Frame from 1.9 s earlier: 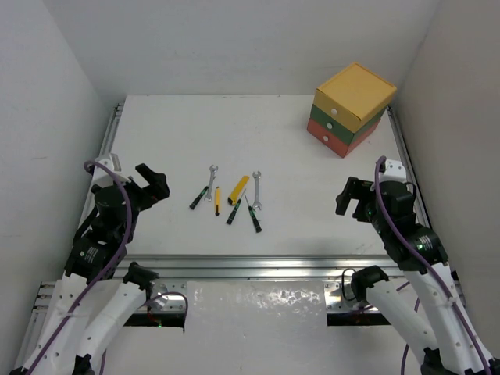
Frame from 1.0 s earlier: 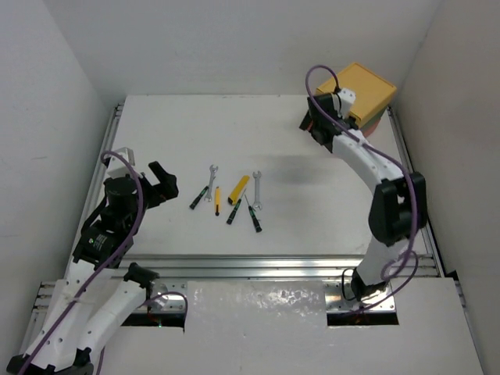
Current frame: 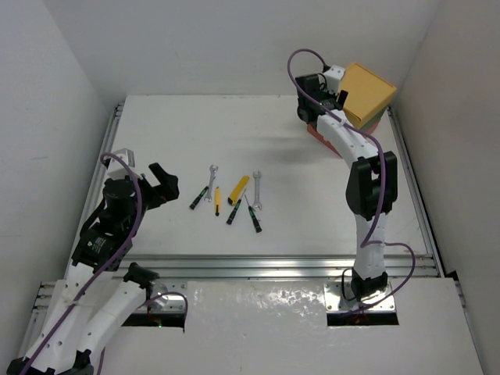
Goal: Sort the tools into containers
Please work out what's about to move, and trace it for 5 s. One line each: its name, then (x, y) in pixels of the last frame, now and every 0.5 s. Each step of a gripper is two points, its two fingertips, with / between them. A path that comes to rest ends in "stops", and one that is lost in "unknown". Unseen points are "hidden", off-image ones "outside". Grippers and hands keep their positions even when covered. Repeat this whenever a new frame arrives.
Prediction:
yellow drawer: (352, 101) (352, 101) (352, 101) (352, 100) (353, 99) (353, 98) (353, 98) (353, 97) (349, 98) (337, 105) (336, 105)
right gripper: (323, 102)/(343, 105) (326, 103)/(342, 107) (328, 105)/(341, 108) (331, 107)/(341, 110) (333, 106)/(339, 109) (333, 105)/(338, 109) (332, 104)/(337, 108) (332, 103)/(336, 107) (328, 105)/(333, 109) (315, 112)/(320, 116) (281, 127)/(310, 114)

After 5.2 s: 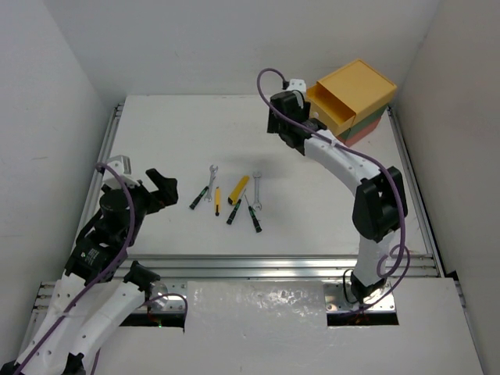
black and green screwdriver: (254, 216) (254, 216) (256, 216) (262, 171) hidden hidden hidden hidden hidden hidden hidden
black and green screwdriver: (235, 209) (235, 209) (235, 209) (235, 209) (235, 209) (235, 209) (235, 209) (235, 209) (236, 209) (241, 209) (254, 188)
left gripper: (150, 170)/(175, 198) (152, 168)/(176, 196) (152, 168)/(176, 196) (152, 168)/(176, 196) (164, 165)/(183, 195) (170, 164)/(188, 195) (169, 164)/(187, 195) (158, 165)/(179, 195) (153, 167)/(176, 196) stops
right gripper: (271, 131)/(307, 113) (244, 199)/(264, 194) (254, 220)/(262, 218) (262, 178)/(268, 177) (304, 119)/(309, 118) (325, 108)/(332, 106) (300, 122)/(315, 120) (243, 196)/(260, 197) (229, 215)/(242, 214) (238, 217)/(245, 216) (253, 194)/(259, 193)

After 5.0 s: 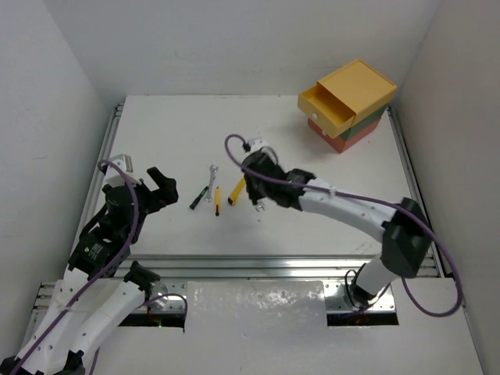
black and green screwdriver: (254, 188) hidden (327, 109) (329, 105) (329, 105) (330, 109) hidden hidden hidden hidden hidden
black and green screwdriver: (201, 195) (201, 195) (201, 195) (201, 195) (199, 195) (204, 190) (228, 179) (242, 175) (261, 152) (305, 88) (326, 102)
left gripper: (151, 170)/(175, 198) (151, 170)/(175, 198) (161, 166)/(182, 196) (183, 172)/(200, 192) (183, 199)/(202, 197) (201, 197)/(205, 198) (229, 187)/(230, 191) (242, 184)/(242, 188) (234, 177)/(238, 187) (201, 152)/(216, 177) (205, 165)/(215, 193)
right gripper: (252, 197)/(257, 196) (301, 114)/(307, 115) (313, 105)/(326, 106) (299, 138)/(320, 135) (279, 195)/(301, 195) (268, 192)/(290, 197) (252, 186)/(272, 195) (242, 176)/(258, 184) (254, 149)/(264, 154) (299, 87)/(308, 89) (312, 98)/(329, 97)

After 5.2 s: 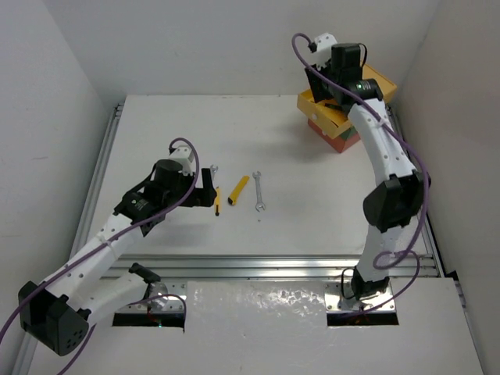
yellow drawer: (334, 106) (337, 104) (346, 99) (352, 96) stops
left gripper: (206, 170)/(214, 198) (203, 169)/(212, 197) (205, 170)/(214, 198) (205, 170)/(214, 198) (206, 171)/(215, 198) (206, 172)/(216, 199) (207, 172)/(217, 200) (208, 173)/(218, 200) (210, 175)/(220, 201) (211, 176)/(221, 202) (212, 179)/(224, 205)
right gripper: (316, 101)/(335, 100) (304, 122)/(320, 122) (315, 102)/(329, 107) (317, 102)/(332, 105) (312, 109)/(326, 110) (311, 108)/(322, 116) (316, 108)/(323, 115) (320, 114)/(324, 119) (320, 117)/(326, 123) (319, 112)/(328, 120) (323, 114)/(333, 120)

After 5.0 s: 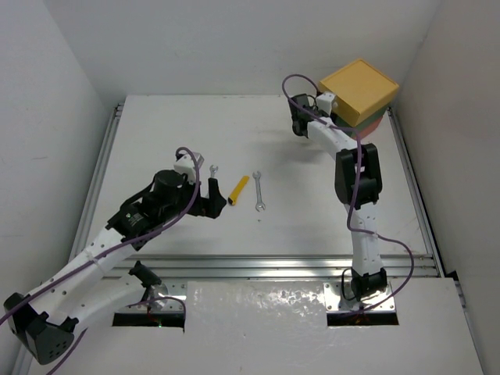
green drawer: (350, 111) (350, 111) (350, 111) (350, 111) (350, 111) (350, 111) (350, 111) (349, 111) (347, 110) (339, 111) (337, 112)
right gripper: (323, 114)/(334, 120) (324, 113)/(335, 117) (325, 114)/(336, 118) (327, 115)/(335, 119) (327, 116)/(334, 120) (328, 116)/(334, 120) (327, 116)/(332, 120) (326, 116)/(330, 119) (322, 115)/(327, 119) (310, 114)/(316, 120) (305, 110)/(314, 115)

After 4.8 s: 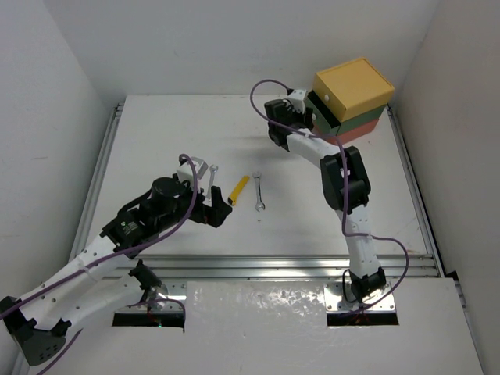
larger silver wrench: (259, 191) (259, 191) (259, 191) (259, 191) (259, 191) (259, 191) (259, 191) (259, 191) (264, 188) (271, 183) (290, 134)
left gripper: (216, 187)/(230, 211) (216, 187)/(230, 211) (217, 187)/(231, 212) (219, 187)/(232, 211) (218, 185)/(230, 209) (208, 181)/(220, 205) (195, 177)/(208, 204) (189, 176)/(203, 204) (189, 176)/(203, 204) (190, 176)/(204, 205) (193, 177)/(206, 205)
right gripper: (304, 113)/(311, 121) (308, 103)/(319, 106) (307, 114)/(322, 113) (304, 127)/(317, 121) (296, 116)/(315, 108) (278, 132)/(299, 128) (259, 175)/(278, 172) (255, 189)/(264, 188) (261, 186)/(267, 184) (268, 181)/(274, 180) (287, 135)/(293, 134)

